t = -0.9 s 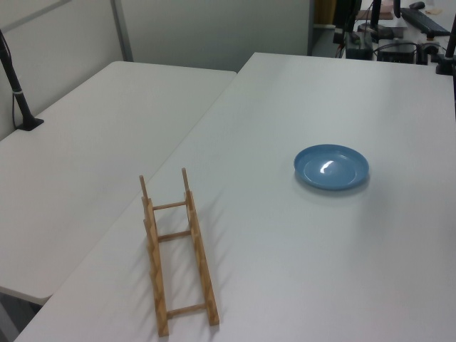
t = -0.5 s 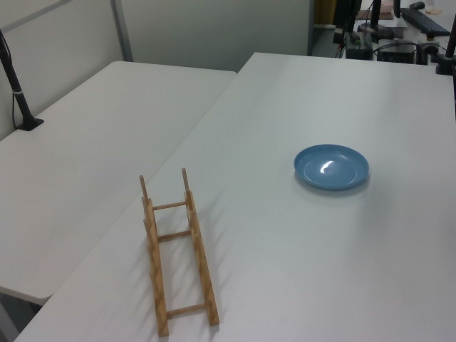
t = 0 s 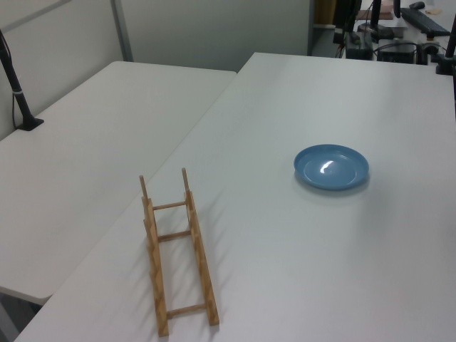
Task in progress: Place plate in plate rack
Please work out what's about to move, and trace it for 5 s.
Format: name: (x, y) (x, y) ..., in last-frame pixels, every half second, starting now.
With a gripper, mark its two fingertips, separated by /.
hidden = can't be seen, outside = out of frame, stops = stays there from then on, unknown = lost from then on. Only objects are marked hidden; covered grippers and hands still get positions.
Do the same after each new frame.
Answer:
blue plate: (331, 167) (331, 167) (331, 167) (331, 167) (331, 167) (331, 167) (317, 165) (306, 158) (286, 126) (257, 96) (224, 78)
gripper: (348, 32)/(337, 43) (354, 35)/(352, 47) (356, 45)/(356, 58) (338, 87)/(336, 102) (332, 113)/(330, 127) (322, 139)/(320, 154) (320, 148)/(318, 158) (312, 136)/(312, 138) (299, 101)/(298, 102) (277, 73)/(277, 73) (254, 53)/(252, 54)

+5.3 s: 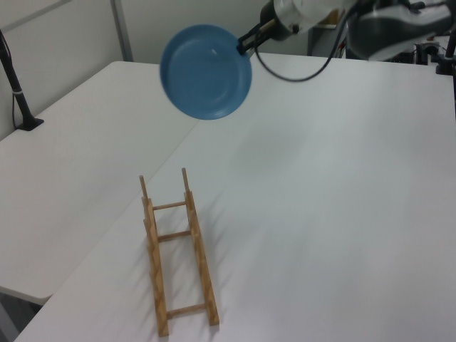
blue plate: (206, 72) (182, 99) (174, 128) (172, 140) (159, 143) (154, 153) (152, 146) (156, 165) (161, 179) stops
gripper: (241, 49)/(240, 50) (224, 79)/(222, 80) (217, 112)/(215, 113) (215, 123)/(213, 124) (202, 129)/(200, 129) (199, 142)/(197, 143) (198, 130)/(196, 131) (197, 149)/(195, 150) (209, 145)/(185, 154) (228, 100)/(190, 103) (286, 51)/(247, 54)

